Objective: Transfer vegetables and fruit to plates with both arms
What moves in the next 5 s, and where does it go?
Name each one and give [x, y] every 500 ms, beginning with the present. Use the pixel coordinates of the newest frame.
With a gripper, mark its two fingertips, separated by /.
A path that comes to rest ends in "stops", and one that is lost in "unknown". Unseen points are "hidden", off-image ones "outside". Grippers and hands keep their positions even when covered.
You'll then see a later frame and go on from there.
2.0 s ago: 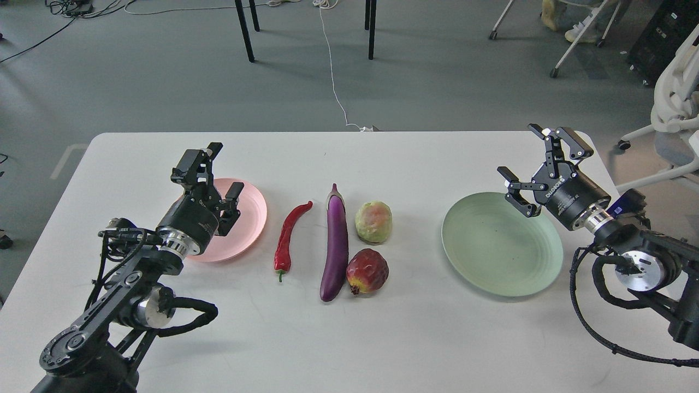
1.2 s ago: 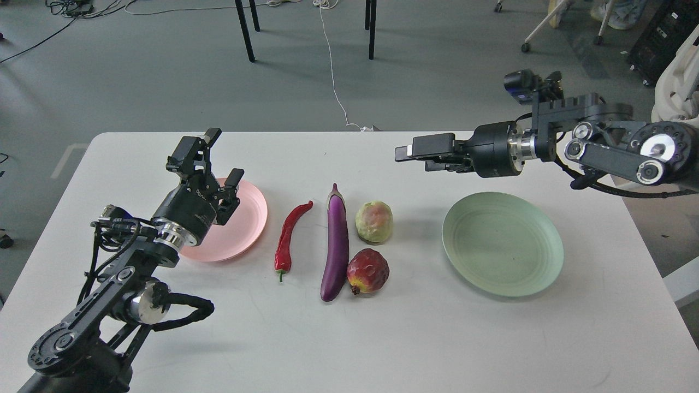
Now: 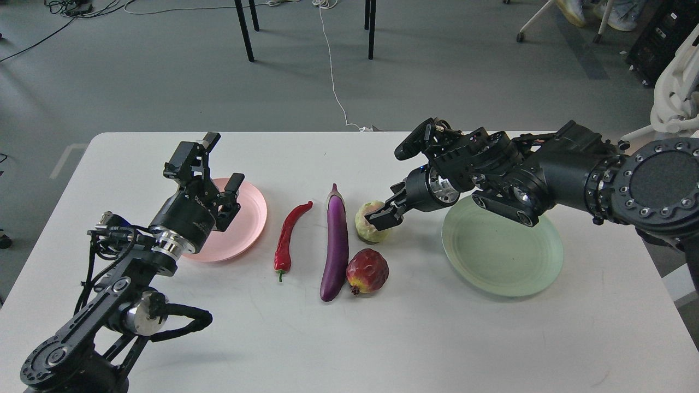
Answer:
pale green-pink round fruit: [374, 222] [374, 222] [371, 222] [451, 191] [499, 205] [509, 213] [509, 214] hidden hidden [509, 214] [509, 214]
red pomegranate: [367, 271] [367, 271] [367, 271] [367, 271] [367, 271] [367, 271] [367, 271] [367, 271] [366, 272] [437, 240] [511, 257]
robot's right gripper: [370, 218]/[394, 193] [367, 223]/[390, 203] [370, 226]/[383, 216] [440, 193]/[453, 181] [506, 221]/[528, 202] [486, 214]/[513, 190] [373, 261]/[396, 233] [357, 278]/[378, 249] [356, 275]/[366, 262] [425, 235]/[434, 221] [508, 263]/[529, 238]

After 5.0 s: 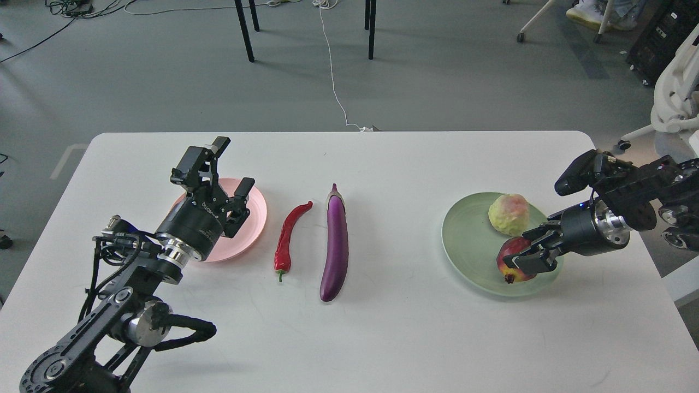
red chili pepper: [287, 237] [287, 237] [287, 237] [287, 237] [287, 237] [291, 228] [295, 216] [275, 196] [239, 212] [214, 224] [215, 224]
robot's left gripper: [225, 139]/[250, 177] [220, 139]/[245, 176] [245, 144]/[252, 179] [317, 209]/[287, 186] [320, 213]/[303, 198] [308, 215]/[300, 208] [306, 217]/[304, 215] [298, 168]/[295, 167] [230, 199]/[196, 186] [306, 179]/[272, 162] [365, 224]/[329, 210]
robot's right gripper: [507, 264]/[528, 238] [474, 204]/[503, 189] [526, 100]/[503, 144] [570, 111]/[535, 151] [571, 117]/[537, 156] [569, 120]/[535, 159] stops

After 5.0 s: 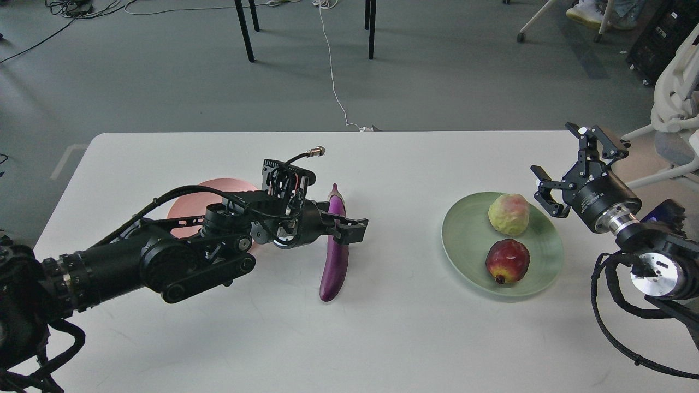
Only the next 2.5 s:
purple eggplant: [336, 245] [336, 245] [305, 230] [234, 191] [189, 213] [195, 226]
robot's left gripper: [366, 222]/[330, 209] [359, 241]/[329, 230] [337, 229]/[330, 227] [243, 184]/[234, 182] [214, 206]/[180, 199] [236, 148]/[198, 146]

